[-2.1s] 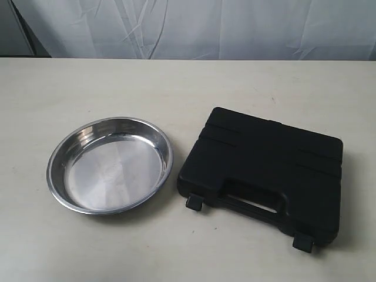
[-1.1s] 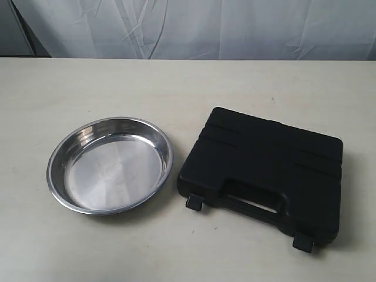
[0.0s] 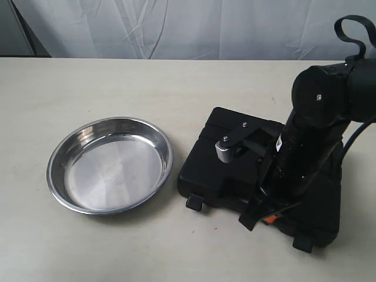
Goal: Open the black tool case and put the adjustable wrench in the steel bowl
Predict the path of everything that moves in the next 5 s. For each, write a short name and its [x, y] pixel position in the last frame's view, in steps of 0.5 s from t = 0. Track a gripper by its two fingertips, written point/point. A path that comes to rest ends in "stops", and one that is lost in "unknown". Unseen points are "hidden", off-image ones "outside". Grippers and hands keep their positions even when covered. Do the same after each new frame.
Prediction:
black tool case: [262, 175] [262, 175] [262, 175] [262, 175] [262, 175] [262, 175] [263, 176] [271, 177] [286, 170] [296, 161] [306, 154]
black-handled adjustable wrench: hidden hidden hidden hidden hidden hidden hidden hidden [286, 176] [292, 177] [299, 177]
robot's right gripper: [262, 219]/[262, 219] [247, 220]/[266, 198] [244, 212]/[263, 189] [244, 220]/[262, 198] [245, 216]/[259, 199] [248, 223]/[260, 208] [251, 224]/[260, 213] [258, 201]/[266, 190] [280, 150]/[288, 140] [312, 108]/[321, 99] [334, 93]/[342, 85]

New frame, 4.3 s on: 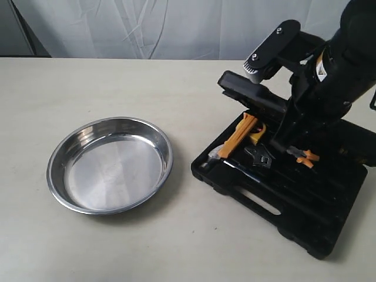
black tool case: [291, 164] [303, 156] [310, 152] [316, 154] [319, 156] [321, 156] [323, 157] [322, 162] [321, 165] [319, 169] [317, 172]
black-handled adjustable wrench: [288, 177] [297, 176] [302, 179] [306, 183] [305, 184] [305, 179] [305, 175] stops
robot's right gripper: [296, 127]/[304, 117] [325, 98]/[332, 90] [350, 87]/[358, 79] [368, 83]/outside outside outside outside outside outside [313, 123]/[340, 116] [290, 155]/[321, 149]

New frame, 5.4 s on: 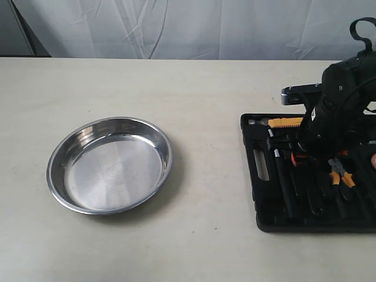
black-handled adjustable wrench: [306, 173] [306, 173] [273, 154] [240, 135] [182, 123] [116, 140] [116, 152] [120, 162] [122, 167] stops
robot's right gripper: [294, 162]/[314, 160] [295, 170]/[314, 169] [298, 163]/[311, 162] [302, 139]/[316, 138] [178, 112]/[190, 109] [95, 148]/[106, 142] [104, 156]/[115, 150] [95, 151]/[118, 140] [280, 107]/[308, 103] [313, 155]/[323, 154] [316, 161]/[317, 161]

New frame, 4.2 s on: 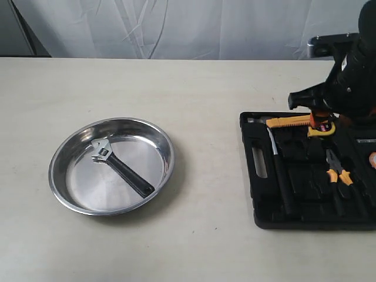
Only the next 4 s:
robot's right gripper: [311, 124]/[340, 121] [315, 161]/[315, 161] [321, 151]/[321, 151] outside outside outside outside outside outside

